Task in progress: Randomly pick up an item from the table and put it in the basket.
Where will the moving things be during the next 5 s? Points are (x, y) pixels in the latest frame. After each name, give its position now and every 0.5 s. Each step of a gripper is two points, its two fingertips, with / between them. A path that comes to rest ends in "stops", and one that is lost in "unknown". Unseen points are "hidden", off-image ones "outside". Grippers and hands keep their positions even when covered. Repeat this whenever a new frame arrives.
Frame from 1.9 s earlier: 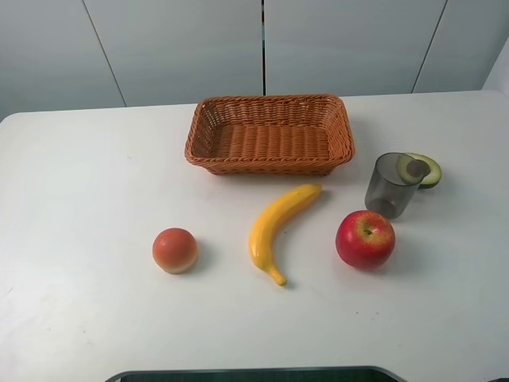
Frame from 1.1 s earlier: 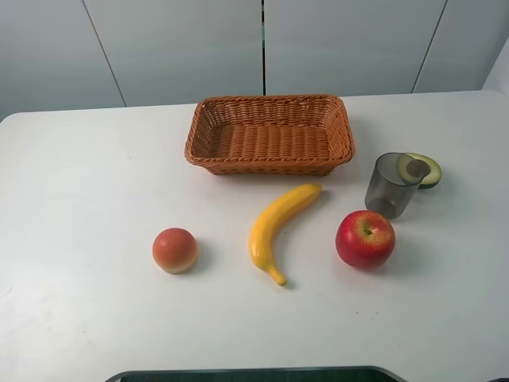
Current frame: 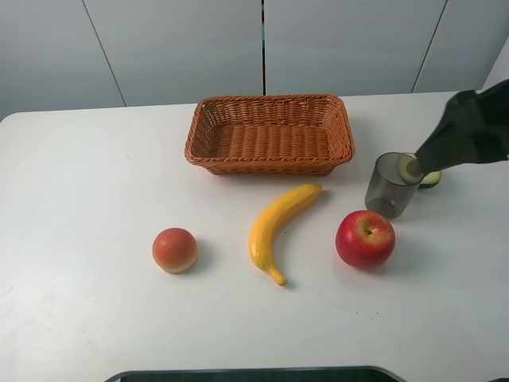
yellow banana: (277, 221) (277, 221) (277, 221) (277, 221) (277, 221) (277, 221) (283, 221) (287, 220) (287, 221) (286, 216) (294, 195)
black robot gripper: (416, 173)/(469, 162) (314, 186)/(375, 177) (257, 199)/(317, 197) (237, 206)/(294, 207) (246, 209)/(302, 211) (252, 217)/(307, 221) (263, 224)/(300, 226) (269, 225)/(295, 225) (268, 227)/(296, 227) (264, 225)/(294, 223) (267, 208)/(300, 195)

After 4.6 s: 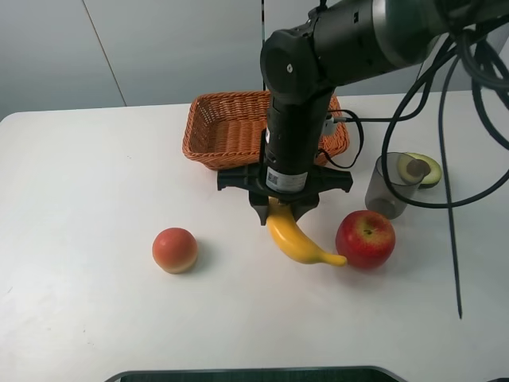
yellow banana: (286, 215) (296, 192) (294, 135) (285, 122) (277, 108) (270, 99) (273, 122) (276, 138) stops
black robot gripper: (263, 225)/(294, 223) (267, 205)/(300, 191) (276, 157)/(296, 137) (275, 143)/(289, 124) (275, 130)/(282, 111) (275, 122)/(276, 103) (276, 134)/(276, 107) (280, 126)/(291, 100) (320, 108)/(357, 96) (413, 100)/(481, 99) outside

